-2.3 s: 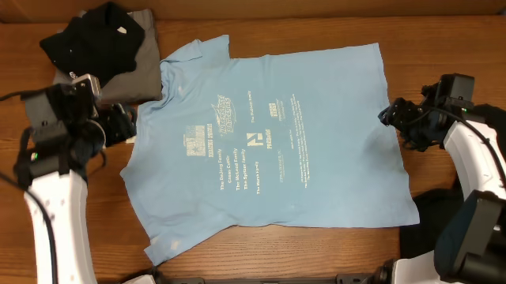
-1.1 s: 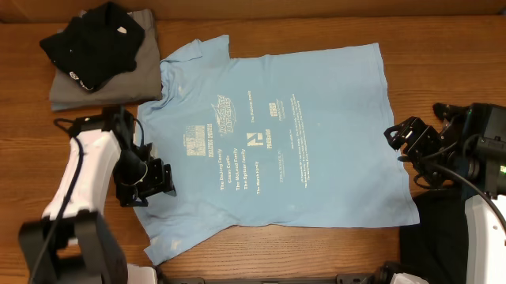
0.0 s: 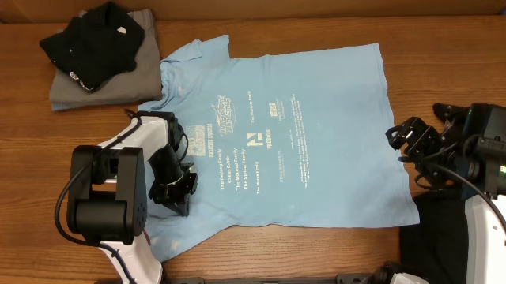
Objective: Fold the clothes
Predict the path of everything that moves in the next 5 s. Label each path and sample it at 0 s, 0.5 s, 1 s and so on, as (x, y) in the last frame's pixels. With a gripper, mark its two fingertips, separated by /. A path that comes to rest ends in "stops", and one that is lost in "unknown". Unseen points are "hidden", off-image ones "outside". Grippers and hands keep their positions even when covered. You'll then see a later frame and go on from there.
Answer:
robot's left gripper: (184, 215)/(186, 214) (173, 188)/(176, 187) (155, 169)/(156, 169) (134, 151)/(136, 150) (111, 134)/(116, 132) (117, 181)/(138, 171) (120, 208)/(149, 194) (121, 211)/(145, 202) (132, 222)/(147, 217) (141, 218)/(141, 218) (127, 196)/(127, 196)
robot's right gripper: (387, 134)/(415, 159) (386, 135)/(415, 160) (389, 127)/(417, 153) (389, 126)/(417, 151) (388, 126)/(414, 151) (387, 126)/(414, 152) (387, 126)/(414, 152) (387, 125)/(415, 151) (389, 126)/(417, 153) (393, 129)/(421, 157) (371, 169)/(391, 196)

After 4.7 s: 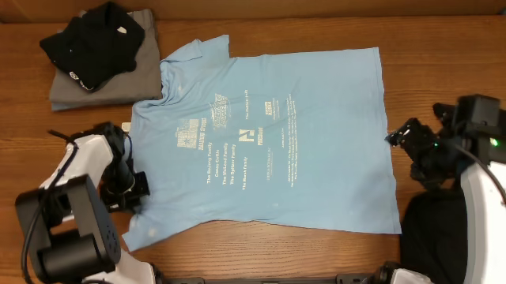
robot's left gripper: (137, 212)/(137, 212) (127, 197)/(128, 197) (127, 196)/(127, 196) (127, 195)/(127, 195) (127, 195)/(127, 195) (127, 195)/(127, 195) (127, 194)/(127, 194) (127, 194)/(128, 194) (127, 194)/(128, 194) (127, 194)/(128, 194) (121, 186)/(121, 186)
robot's right gripper: (386, 139)/(412, 170) (367, 186)/(383, 210) (381, 216)/(390, 240) (381, 225)/(384, 233) (378, 216)/(391, 244) (374, 218)/(385, 241) (377, 223)/(383, 238) (373, 230)/(378, 245) (374, 228)/(378, 243) (375, 237)/(375, 237) (390, 215)/(390, 216)

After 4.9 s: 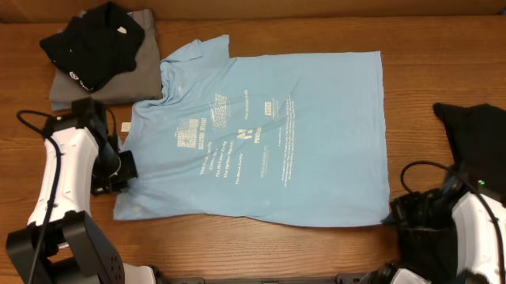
light blue T-shirt: (259, 138) (259, 133) (258, 129) (258, 127) (258, 126) (258, 125) (258, 124) (259, 115) stops
robot's left gripper: (124, 190)/(124, 190) (119, 187)/(119, 187) (118, 183)/(119, 183) (120, 165)/(126, 163) (130, 199)/(147, 193) (144, 207)/(144, 207) (129, 188)/(129, 188) (121, 159)/(121, 159) (119, 142)/(119, 142) (125, 133)/(125, 133) (125, 133)/(127, 132)
robot's right gripper: (383, 223)/(383, 223) (404, 188)/(404, 188) (397, 182)/(397, 182) (399, 172)/(400, 172) (400, 169)/(401, 169) (401, 168)/(401, 169) (401, 167)/(401, 167) (408, 141)/(408, 141) (383, 127)/(383, 127) (379, 111)/(380, 113) (374, 119)/(386, 131)

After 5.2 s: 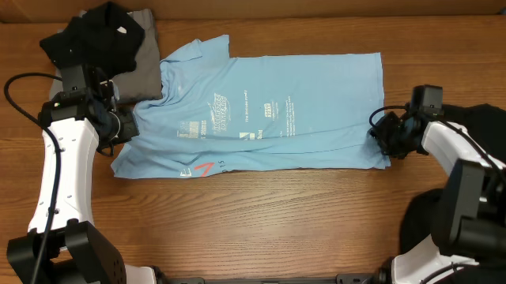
robot's left gripper: (125, 133)/(127, 133) (125, 133)/(126, 133) (125, 131)/(126, 130) (125, 126)/(125, 126) (128, 122)/(129, 121) (130, 126)/(141, 123) (177, 140)/(194, 142) (181, 150)/(191, 152) (186, 157)/(186, 157) (185, 148)/(185, 148) (182, 154)/(191, 155)
robot's right gripper: (370, 131)/(380, 141) (374, 138)/(375, 138) (374, 128)/(374, 128) (376, 114)/(377, 114) (377, 102)/(377, 102) (375, 101)/(382, 113) (383, 98)/(394, 111) (380, 106)/(392, 120) stops

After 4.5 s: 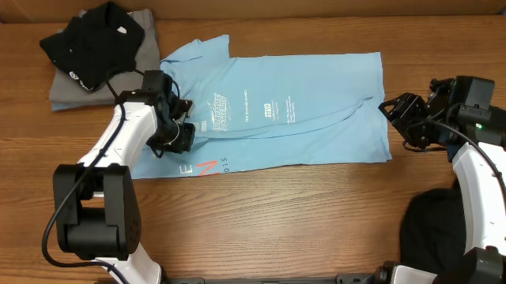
light blue T-shirt: (259, 112) (259, 112) (259, 112) (259, 112) (259, 112) (263, 118) (267, 123) (266, 124) (263, 126) (260, 127) (259, 129)
robot's left gripper: (185, 148)/(185, 148) (182, 154)/(191, 155) (155, 129)/(170, 128) (131, 164)/(147, 159) (135, 180)/(146, 175) (134, 186)/(134, 186) (117, 182)/(125, 178) (127, 184)/(140, 177) (128, 188)/(128, 188) (120, 190)/(120, 189) (120, 190)/(120, 190)
robot's right gripper: (380, 107)/(392, 121) (380, 108)/(393, 121) (384, 99)/(401, 113) (368, 148)/(383, 164) (379, 156)/(387, 163) (398, 176)/(399, 176) (399, 184)/(405, 189) (396, 167)/(406, 179) (390, 171)/(402, 185) (380, 193)/(385, 199) (387, 191)/(387, 191)

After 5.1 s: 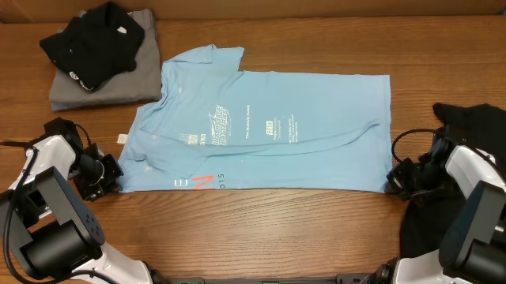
light blue T-shirt: (259, 129) (256, 139) (254, 146) stops
robot's left gripper: (120, 190)/(120, 190) (107, 187)/(107, 187) (94, 201)/(109, 192) (113, 111)/(128, 106) (199, 58)/(219, 66) (195, 65)/(213, 69) (201, 69)/(211, 71) (205, 72)/(208, 72) (204, 71)/(206, 71) (203, 66)/(203, 66) (197, 66)/(208, 67)
robot's right gripper: (387, 193)/(387, 194) (395, 201)/(395, 201) (394, 197)/(406, 208) (413, 113)/(426, 126) (404, 92)/(417, 104) (404, 94)/(418, 106) stops

